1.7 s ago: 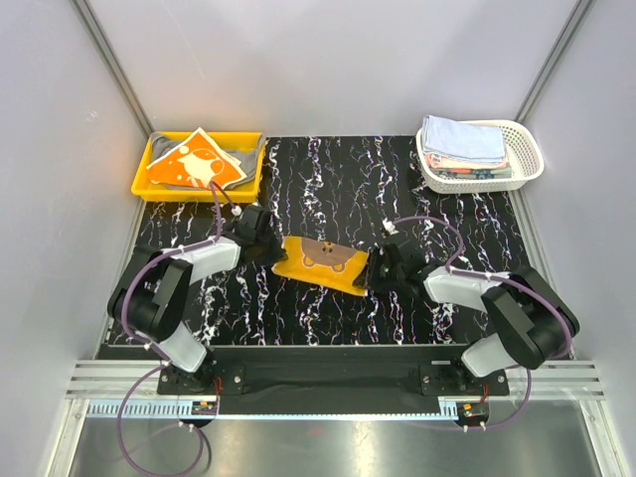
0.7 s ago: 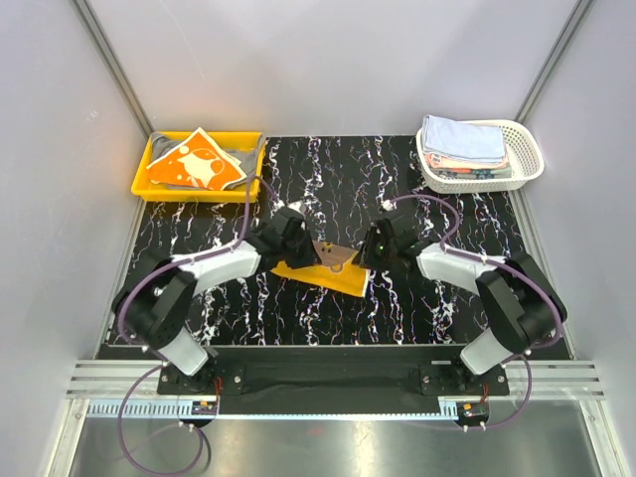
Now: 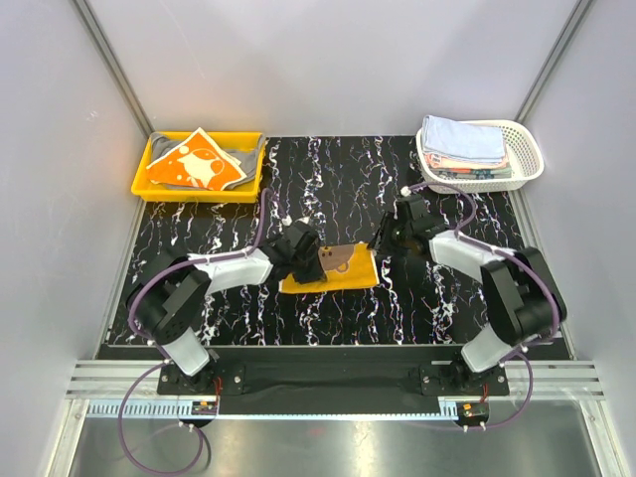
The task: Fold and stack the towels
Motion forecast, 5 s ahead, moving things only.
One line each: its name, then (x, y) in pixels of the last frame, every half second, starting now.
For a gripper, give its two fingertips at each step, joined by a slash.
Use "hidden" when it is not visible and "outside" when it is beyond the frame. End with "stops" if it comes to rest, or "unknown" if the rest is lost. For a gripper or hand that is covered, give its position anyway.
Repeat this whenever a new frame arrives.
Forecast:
yellow bear towel: (329, 269) (329, 269) (328, 269) (350, 227) (399, 163) (412, 144) (420, 129) (434, 116) (454, 124) (465, 139) (466, 139)
robot's left gripper: (325, 277)/(325, 277) (333, 265)/(334, 265) (336, 270)/(337, 269) (327, 227)/(329, 226) (296, 244)/(298, 244) (287, 243)/(290, 243) (291, 245)/(294, 245) (294, 245)/(297, 245) (295, 249)/(298, 249) (294, 249)/(298, 249) (251, 177)/(263, 172)
robot's right gripper: (369, 247)/(377, 250) (368, 262)/(383, 266) (360, 269)/(361, 269) (377, 212)/(377, 212) (433, 144)/(433, 144) (439, 125)/(439, 125) (446, 107)/(446, 107) (462, 90)/(462, 90) (492, 111)/(493, 111) (471, 139)/(499, 146) (467, 114)/(497, 126)

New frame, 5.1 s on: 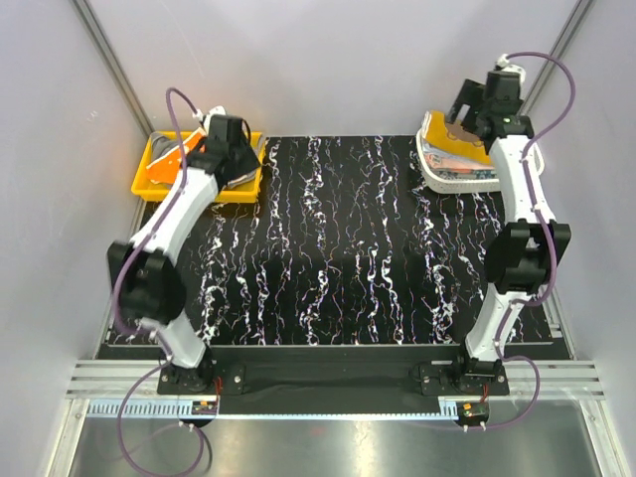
orange fox towel: (196, 164) (194, 166) (193, 165) (200, 159) (280, 229) (318, 273) (329, 293) (330, 294) (335, 300) (335, 307) (333, 308)
robot's left gripper: (240, 170)/(253, 163) (216, 185)/(228, 179) (219, 176)/(219, 176) (216, 139)/(216, 139) (324, 216)/(324, 216) (338, 294)/(352, 298) (272, 240)/(287, 235) (268, 242)/(282, 237) (277, 243)/(291, 237) (281, 241)/(295, 235) (316, 232)/(338, 234)
robot's right gripper: (454, 117)/(485, 128) (400, 157)/(428, 165) (397, 156)/(425, 164) (392, 156)/(420, 163) (397, 167)/(425, 176) (379, 194)/(406, 200) (335, 229)/(354, 228) (340, 230)/(340, 230) (336, 226)/(336, 226) (352, 321)/(352, 321) (347, 318)/(347, 318)

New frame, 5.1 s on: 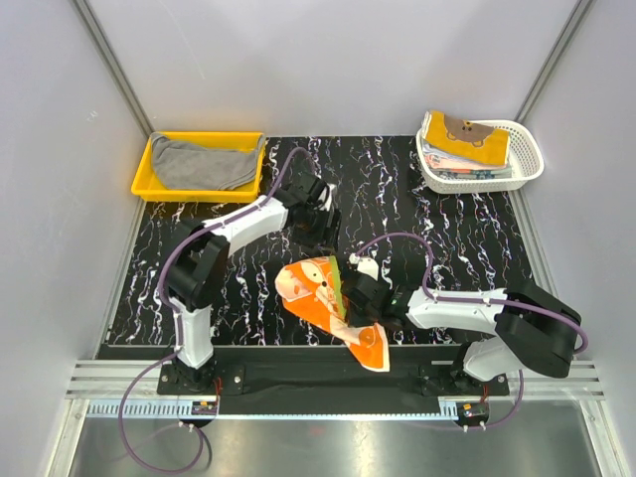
orange fox towel: (333, 308) (333, 309) (337, 292) (340, 294) (342, 296) (343, 297) (343, 297) (343, 297) (343, 297) (341, 295) (340, 284)
robot's left gripper: (315, 247)/(337, 251) (327, 266)/(330, 267) (306, 214)/(308, 214) (284, 289)/(292, 286) (293, 226)/(310, 221) (322, 225)/(341, 232) (339, 233)/(358, 243) (338, 232)/(350, 237) (346, 239)/(347, 239) (331, 227)/(331, 227) (307, 219)/(307, 219)
robot's right gripper: (348, 318)/(348, 318) (348, 318)/(348, 318) (359, 264)/(359, 264) (376, 279)/(376, 279) (366, 299)/(366, 299) (373, 302)/(373, 302) (373, 303)/(373, 303) (373, 302)/(373, 302) (373, 298)/(373, 298) (380, 285)/(380, 285) (383, 256)/(383, 256)

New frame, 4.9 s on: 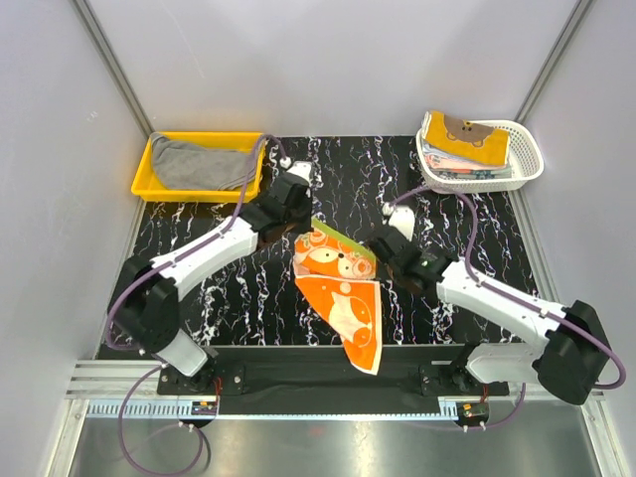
orange fox towel: (340, 288) (339, 256) (335, 222) (339, 231) (333, 214) (327, 217) (325, 235) (324, 244) (323, 248) (323, 252) (323, 254)
robot's left gripper: (310, 220)/(310, 220) (283, 199)/(283, 199) (262, 193)/(262, 193) (255, 187)/(255, 187) (289, 136)/(289, 136) (291, 145)/(291, 145) (287, 183)/(287, 183) (288, 214)/(288, 214) (283, 224)/(283, 224) (283, 237)/(283, 237) (280, 236)/(280, 236)
robot's right gripper: (384, 265)/(384, 265) (383, 199)/(383, 199) (398, 177)/(398, 177) (405, 167)/(405, 167) (392, 140)/(392, 140) (375, 152)/(375, 152) (372, 193)/(372, 193) (366, 218)/(366, 218) (363, 232)/(363, 232) (366, 243)/(366, 243) (364, 244)/(364, 244)

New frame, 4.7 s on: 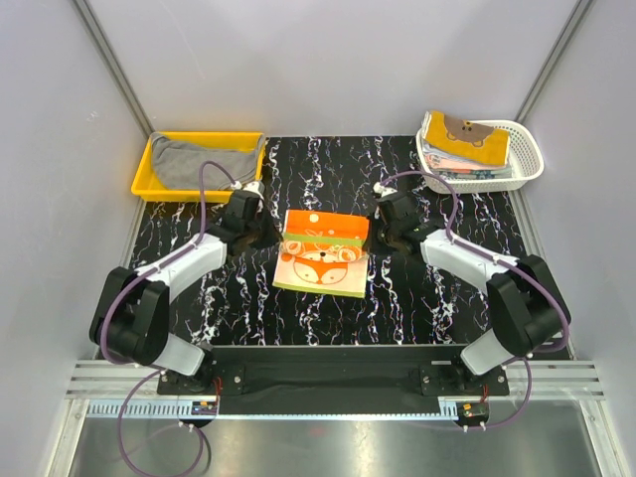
robot's left gripper: (282, 238)/(282, 238) (279, 235)/(279, 235) (276, 254)/(276, 254) (277, 262)/(277, 262) (274, 266)/(277, 265) (266, 263)/(271, 262) (268, 266)/(275, 264) (281, 218)/(292, 216) (281, 221)/(294, 220) (275, 218)/(293, 216) (272, 222)/(289, 217)
robot's right gripper: (365, 248)/(365, 248) (365, 248)/(365, 248) (365, 262)/(365, 262) (362, 273)/(362, 273) (359, 279)/(361, 279) (359, 281)/(362, 281) (360, 285)/(368, 284) (367, 240)/(375, 242) (365, 233)/(373, 234) (364, 219)/(370, 220) (361, 216)/(366, 216)

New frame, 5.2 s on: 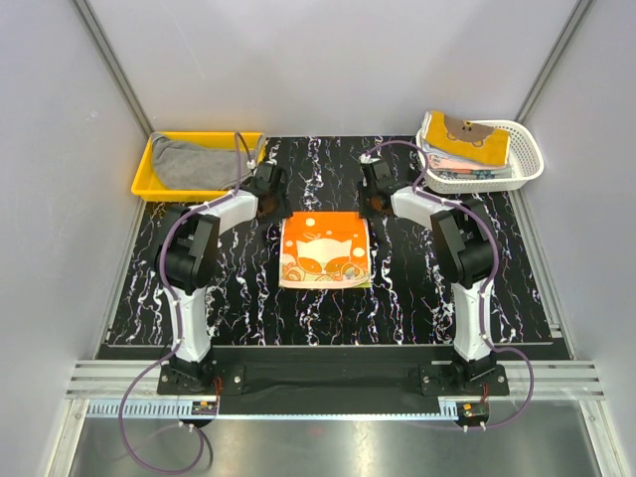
orange fox towel: (325, 249) (325, 249) (325, 249) (325, 249) (325, 249) (326, 249) (328, 249) (328, 251) (329, 258) (328, 262) (328, 263)
robot's left gripper: (272, 219)/(287, 215) (274, 216)/(285, 213) (277, 213)/(288, 211) (282, 212)/(286, 210) (286, 211)/(286, 211) (287, 211)/(287, 211) (284, 211)/(284, 211) (282, 214)/(282, 214) (285, 229)/(285, 229) (285, 246)/(285, 246) (283, 257)/(283, 257)
robot's right gripper: (362, 216)/(366, 215) (361, 215)/(365, 215) (361, 215)/(366, 215) (360, 214)/(366, 214) (363, 214)/(369, 214) (365, 215)/(365, 215) (368, 209)/(368, 209) (372, 221)/(372, 221) (376, 240)/(376, 240) (370, 257)/(370, 257) (373, 266)/(373, 266)

